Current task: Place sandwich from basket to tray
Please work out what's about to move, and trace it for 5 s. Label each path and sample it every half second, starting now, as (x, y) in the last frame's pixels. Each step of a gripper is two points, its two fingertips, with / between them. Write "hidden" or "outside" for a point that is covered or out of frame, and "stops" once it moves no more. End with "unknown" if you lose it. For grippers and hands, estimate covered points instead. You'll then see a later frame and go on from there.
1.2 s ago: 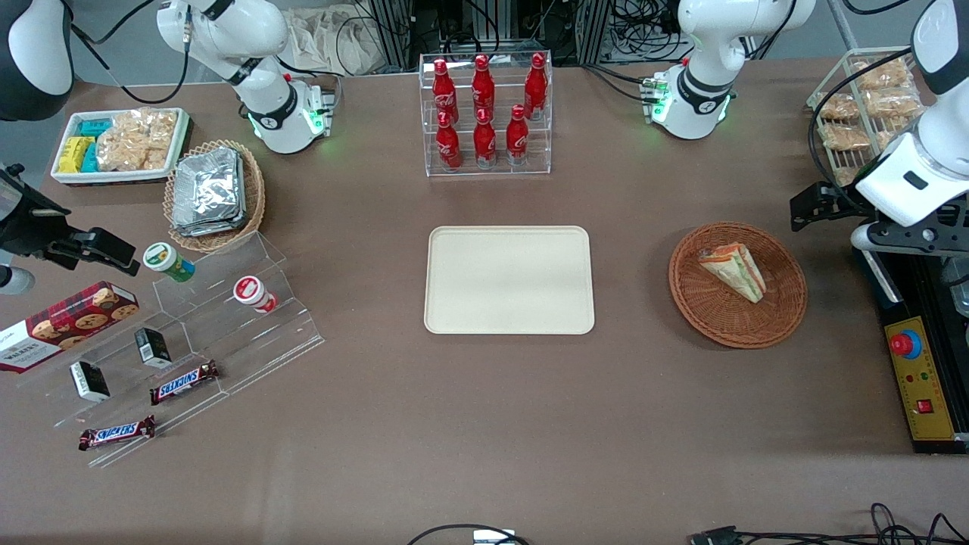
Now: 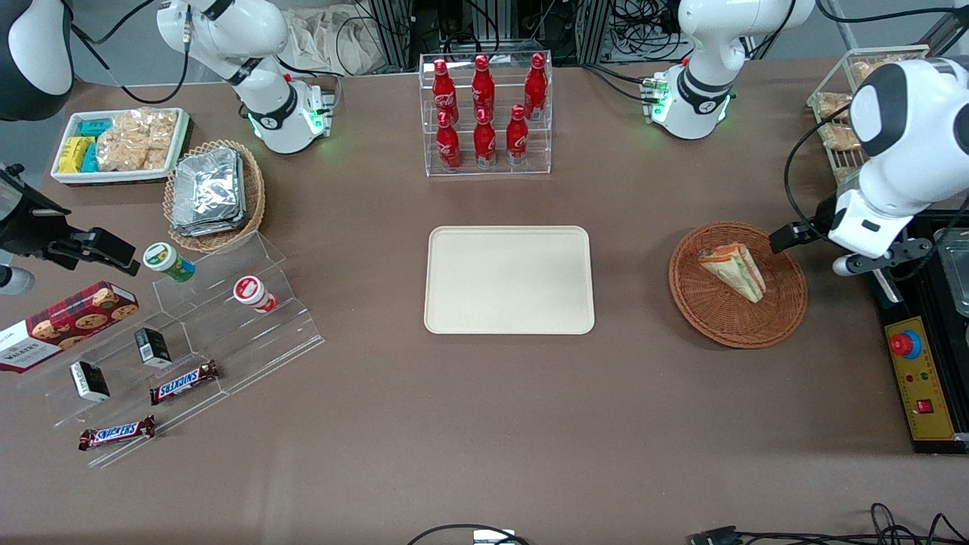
wrapped triangular sandwich: (734, 269) (734, 269) (734, 269) (734, 269) (734, 269) (734, 269) (746, 269) (730, 269) (685, 267) (639, 265) (599, 271)
gripper: (775, 249)/(821, 236) (752, 257)/(789, 238) (738, 263)/(770, 243) (733, 271)/(762, 249) (727, 275)/(754, 253) (727, 272)/(742, 261) (737, 269)/(745, 265) (757, 256)/(767, 255) (703, 248)/(714, 249) (638, 238)/(648, 240) (597, 250)/(605, 252)

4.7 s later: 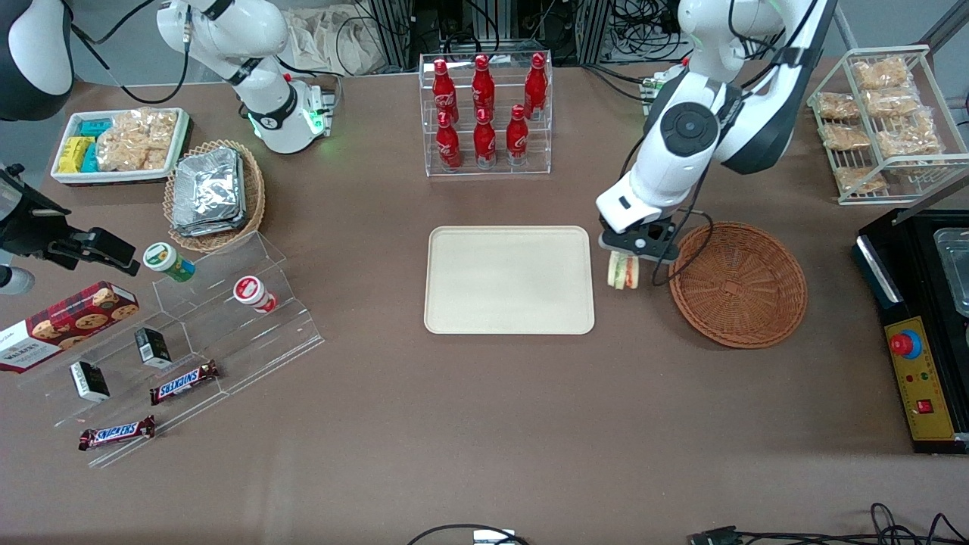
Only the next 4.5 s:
wrapped triangular sandwich: (622, 266) (586, 274) (564, 276) (559, 272) (557, 270) hidden (557, 269) stops
gripper: (622, 242)/(630, 244) (588, 251)/(595, 253) (562, 256)/(569, 258) (557, 264)/(563, 265) (547, 262)/(568, 265) (538, 276)/(578, 278) (580, 305)/(623, 299) (617, 311)/(662, 302) (671, 302)/(722, 296) (769, 245)/(828, 248)

